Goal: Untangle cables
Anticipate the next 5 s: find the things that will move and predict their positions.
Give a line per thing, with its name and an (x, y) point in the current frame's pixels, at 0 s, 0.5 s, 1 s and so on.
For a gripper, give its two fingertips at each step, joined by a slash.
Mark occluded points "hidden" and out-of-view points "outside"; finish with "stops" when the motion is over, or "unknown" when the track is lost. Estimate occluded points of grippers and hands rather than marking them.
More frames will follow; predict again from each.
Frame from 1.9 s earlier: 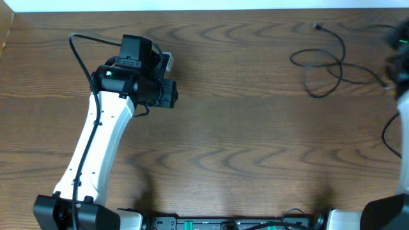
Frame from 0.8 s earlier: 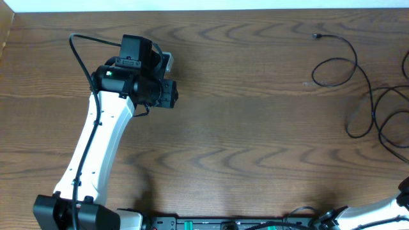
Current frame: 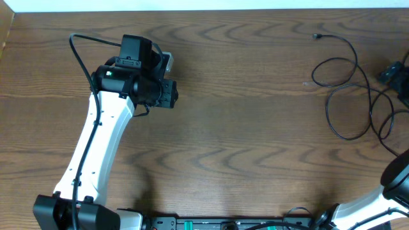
black cable: (359, 96) (359, 96) (359, 96) (359, 96) (359, 96) (356, 94) (351, 89) (373, 111) (393, 134) stops
robot's right gripper: (381, 75)/(405, 96) outside (337, 43)/(355, 60) (336, 58)/(359, 80) (335, 69)/(345, 96) (333, 68)/(341, 89) (328, 79)/(328, 79) outside outside outside (363, 44)/(387, 62)

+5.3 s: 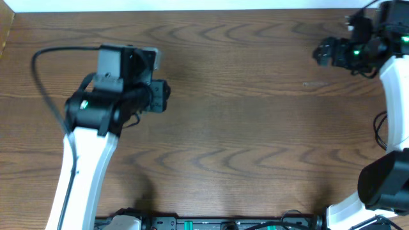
robot's left gripper: (154, 88)/(169, 90) (123, 102)/(142, 104) (114, 109)/(134, 110) (114, 109)/(134, 110) (114, 109)/(134, 110) (114, 110)/(134, 110) (103, 113)/(146, 114) (103, 114)/(146, 116) (101, 104)/(145, 106) (112, 108)/(152, 112) (123, 117)/(159, 121)
robot's right gripper: (313, 54)/(344, 60) (309, 62)/(353, 54) (365, 120)/outside (360, 143)/outside (357, 150)/outside (351, 173)/(406, 171) stops

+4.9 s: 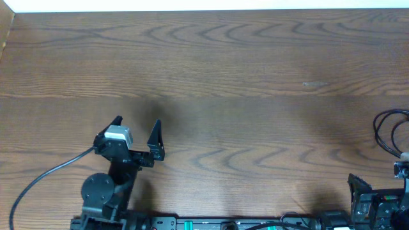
robot's left gripper: (122, 116)/(158, 121) (122, 122)/(156, 124) (120, 126)/(154, 127) (125, 129)/(157, 129) stops
robot's right gripper: (351, 176)/(406, 173) (351, 175)/(406, 173) (351, 175)/(406, 173) (351, 175)/(406, 173) (351, 175)/(406, 173) (351, 175)/(406, 173) (351, 175)/(406, 173) (347, 132)/(404, 122) (310, 121)/(356, 102) (291, 132)/(328, 115) (291, 136)/(327, 122)

